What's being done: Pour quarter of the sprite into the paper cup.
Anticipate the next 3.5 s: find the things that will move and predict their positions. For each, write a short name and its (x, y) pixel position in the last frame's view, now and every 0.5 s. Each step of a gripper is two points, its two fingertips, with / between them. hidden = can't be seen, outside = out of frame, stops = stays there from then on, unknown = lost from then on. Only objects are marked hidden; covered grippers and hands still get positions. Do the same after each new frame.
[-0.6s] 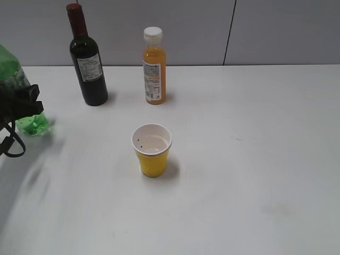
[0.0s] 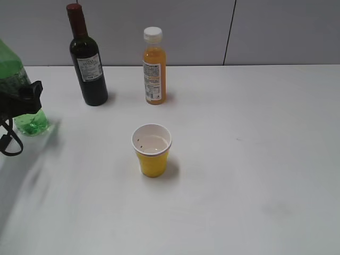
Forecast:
robot's left gripper: (2, 80)/(36, 82) outside/(10, 89) outside outside outside outside stops

